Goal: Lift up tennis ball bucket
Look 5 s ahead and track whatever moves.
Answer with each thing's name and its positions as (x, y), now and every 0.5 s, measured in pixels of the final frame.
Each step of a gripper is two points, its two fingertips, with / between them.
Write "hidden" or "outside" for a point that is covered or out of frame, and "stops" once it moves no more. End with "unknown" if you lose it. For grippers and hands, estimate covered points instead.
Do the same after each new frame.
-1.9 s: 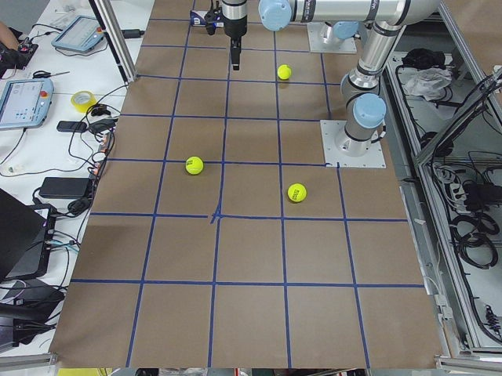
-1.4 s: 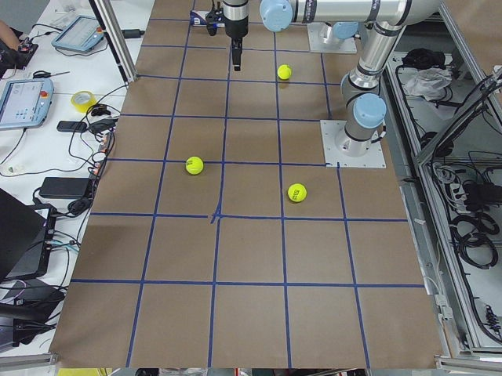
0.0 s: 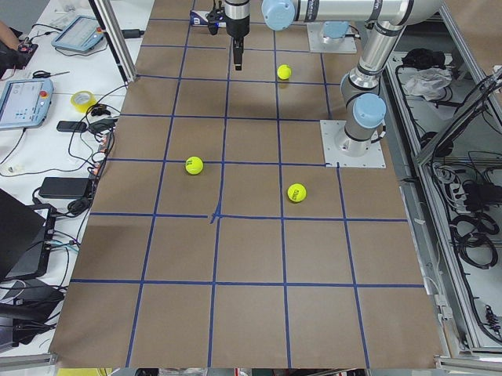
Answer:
white and blue tennis ball can: (209, 19) (209, 19) (209, 19) (209, 19) (209, 19) (208, 22) (206, 30) (204, 39) (207, 51) (211, 64) (214, 76)
robot's left gripper: (239, 71)/(240, 55) (241, 69)/(241, 53) (241, 69)/(242, 53) (242, 70)/(243, 54) (243, 71)/(243, 55) (243, 71)/(243, 55) (242, 72)/(242, 57) (235, 86)/(236, 69) (234, 97)/(235, 79) stops
robot's right gripper: outside (203, 13)/(205, 4) (204, 23)/(206, 13) (208, 27)/(210, 18) (209, 28)/(210, 19) (208, 27)/(209, 20) (209, 34)/(207, 26) (214, 46)/(206, 39) (215, 57)/(203, 53) (218, 71)/(205, 69) (222, 82)/(208, 82)

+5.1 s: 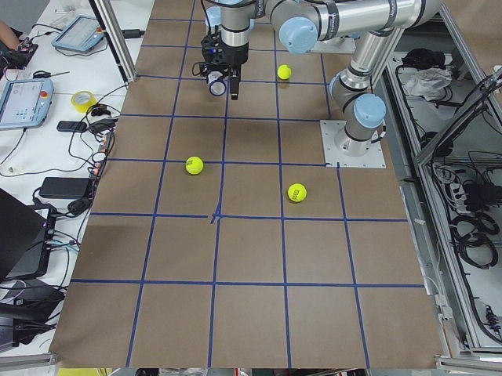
white and blue tennis ball can: (215, 78) (218, 84) stops
robot's left gripper: (235, 100)/(235, 82) (235, 100)/(236, 82) (235, 99)/(235, 81) (235, 99)/(236, 81) (234, 98)/(235, 80) (228, 98)/(228, 77) (221, 98)/(221, 76) (219, 101)/(217, 80) (219, 104)/(216, 83) (221, 103)/(218, 84) (224, 102)/(221, 84)
robot's right gripper: (222, 83)/(208, 83) (226, 92)/(212, 92) (230, 91)/(212, 91) (229, 84)/(211, 84) (221, 52)/(202, 50) (226, 11)/(208, 6) outside outside outside outside outside

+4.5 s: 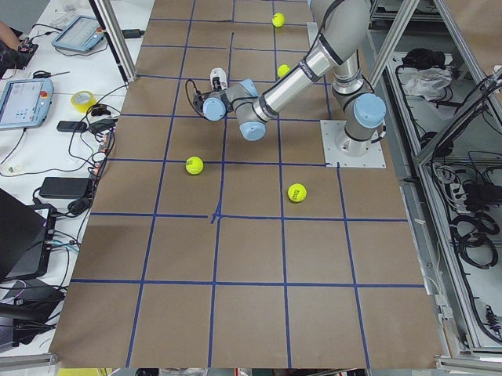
white and blue tennis ball can: (220, 89) (219, 87) (218, 85) (214, 84) (208, 83) (202, 83) stops
robot's left gripper: (222, 103)/(218, 84) (225, 102)/(221, 84) (225, 98)/(222, 85) (214, 88)/(214, 87) (202, 78)/(202, 78) (197, 72)/(197, 72) (198, 68)/(198, 68) (201, 70)/(201, 69) (204, 71)/(201, 58) (202, 70)/(199, 54) (199, 68)/(197, 52)

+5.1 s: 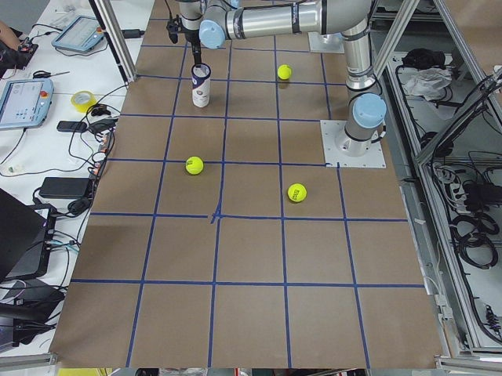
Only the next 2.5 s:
robot's left gripper: (199, 68)/(196, 51) (197, 67)/(195, 50) (198, 64)/(196, 47) (202, 58)/(202, 42) (214, 64)/(215, 48) (221, 64)/(222, 47)

